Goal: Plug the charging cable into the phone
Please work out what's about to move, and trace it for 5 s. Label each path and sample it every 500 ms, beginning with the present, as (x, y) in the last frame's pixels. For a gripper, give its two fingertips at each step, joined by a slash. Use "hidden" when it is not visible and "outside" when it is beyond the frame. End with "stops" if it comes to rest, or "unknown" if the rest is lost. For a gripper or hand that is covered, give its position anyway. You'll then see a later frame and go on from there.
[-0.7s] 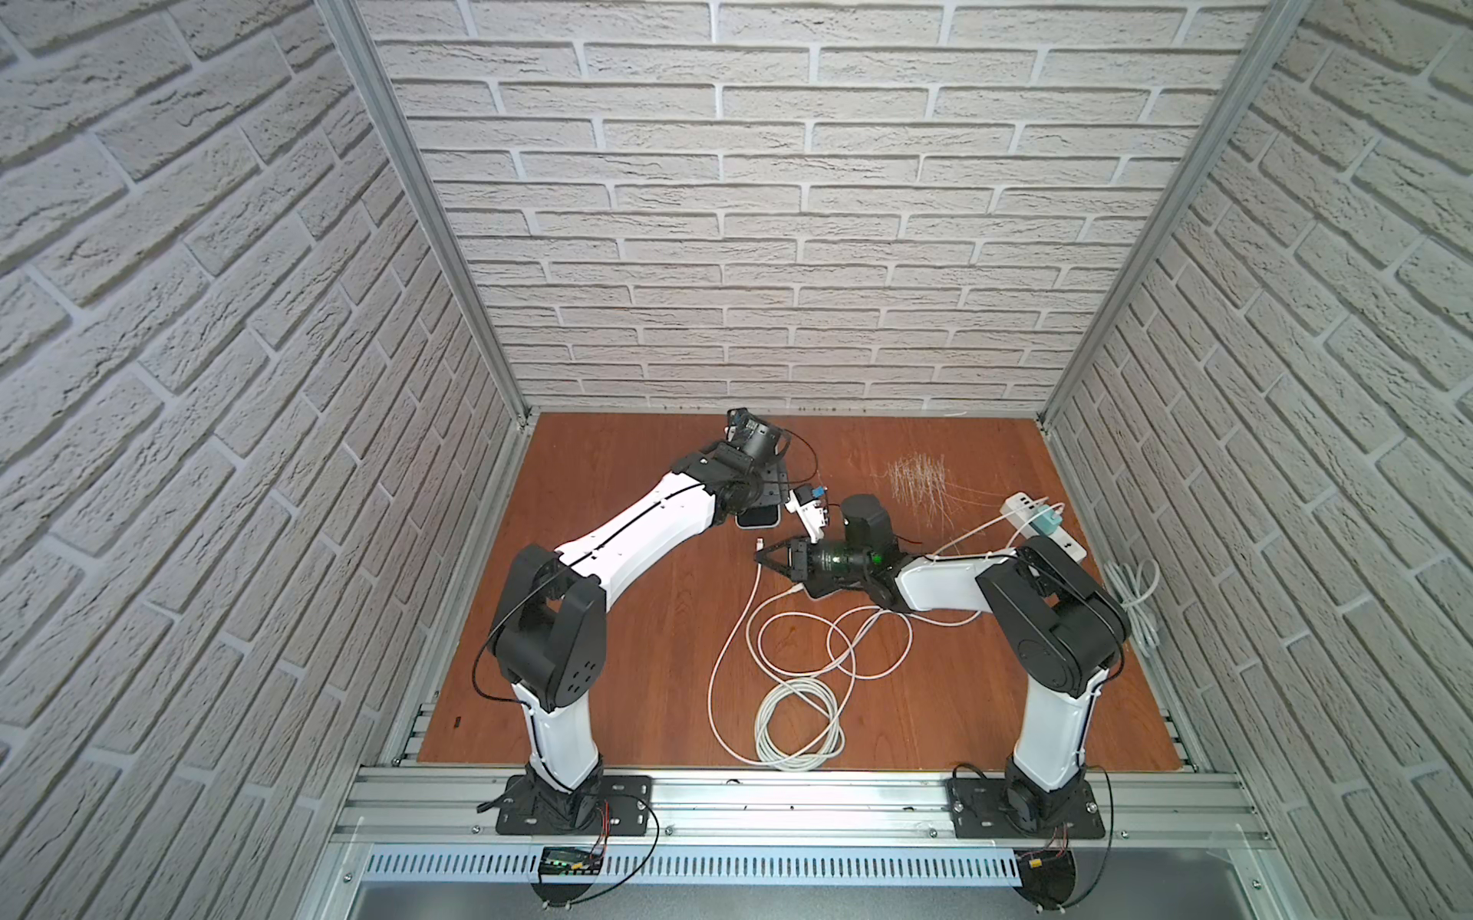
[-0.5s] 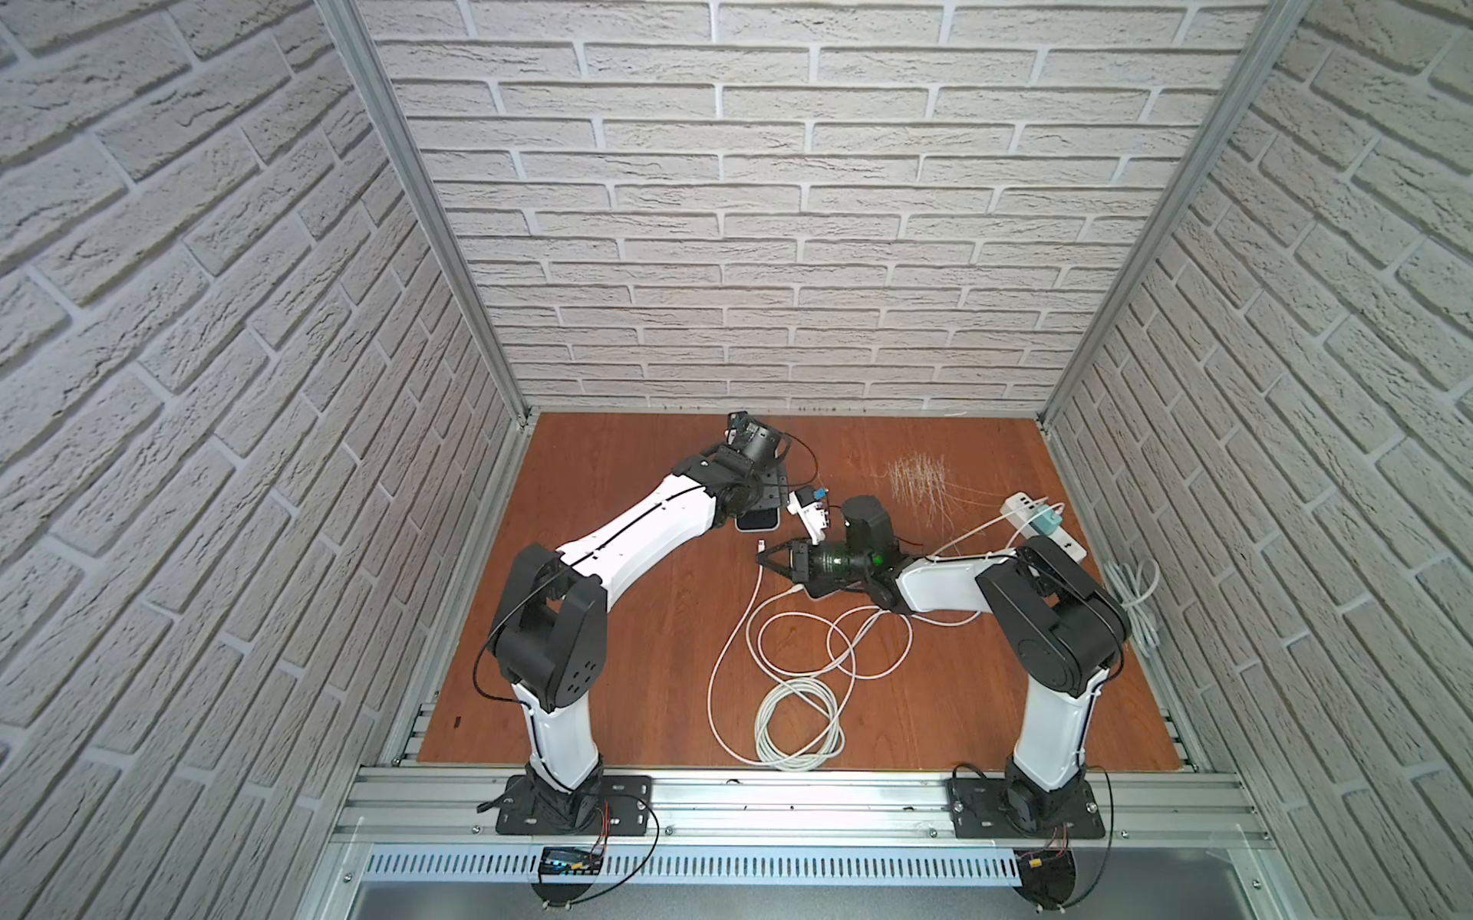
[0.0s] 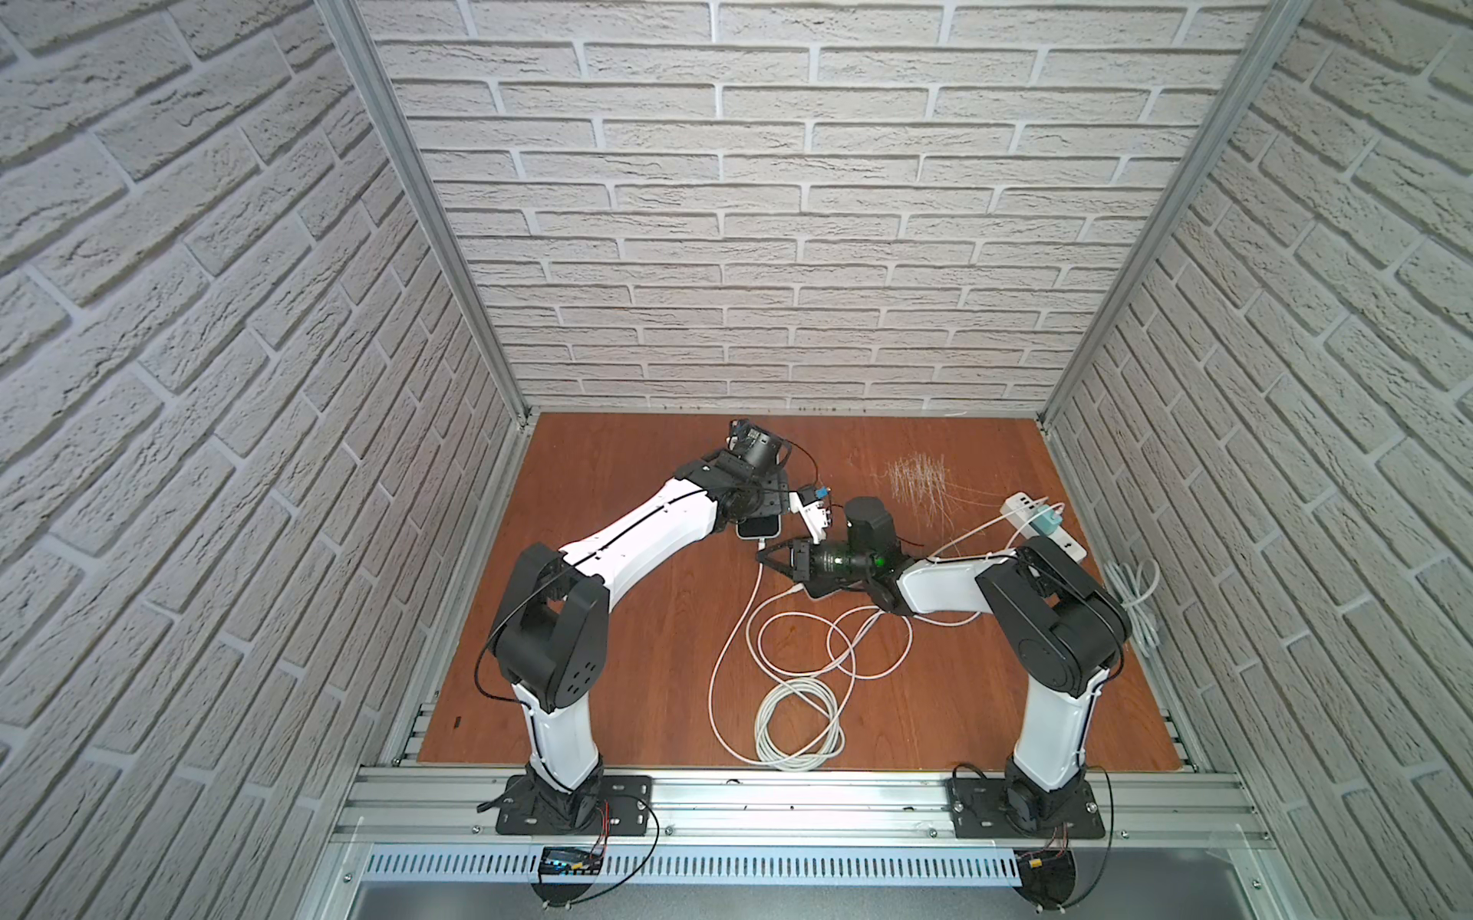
black smartphone: (759, 511) (760, 511) (761, 512) (762, 513) (762, 514) (760, 520) (738, 523) (715, 525) (687, 541) (664, 558) (651, 559)
robot's left gripper: (739, 499)/(782, 495) (739, 500)/(783, 495) (740, 500)/(783, 494) (743, 502)/(786, 496) (744, 503)/(787, 498) (747, 511)/(790, 508) (746, 516)/(790, 512) (722, 527)/(765, 517) (667, 544)/(700, 516) (646, 578)/(668, 542) (638, 581)/(653, 545)
robot's right gripper: (757, 555)/(759, 555) (757, 555)/(759, 555) (757, 556)/(759, 555) (759, 555)/(760, 554) (759, 555)/(761, 554) (762, 560)/(763, 560) (762, 565)/(764, 565) (761, 553)/(770, 551) (769, 551)/(782, 546) stops

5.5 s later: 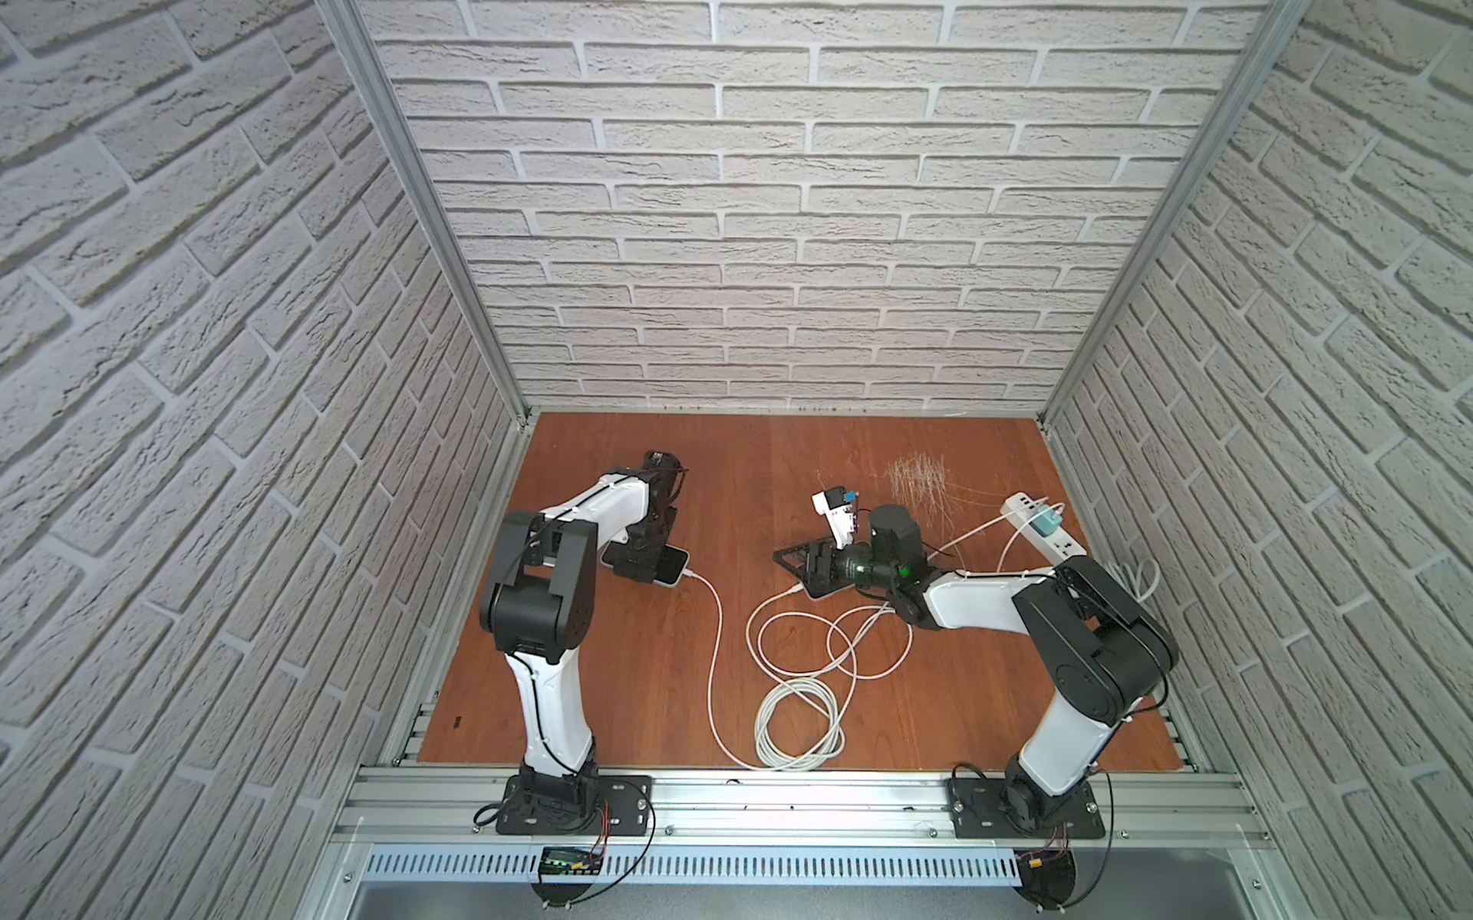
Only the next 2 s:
robot's left gripper: (641, 581)/(657, 536) (632, 567)/(657, 519) (537, 555)/(594, 524) (548, 582)/(604, 568) (565, 546)/(618, 538)
robot's right gripper: (774, 556)/(790, 552) (780, 556)/(799, 550) (907, 500)/(948, 503) (980, 563)/(1028, 576) (955, 529)/(1008, 537)

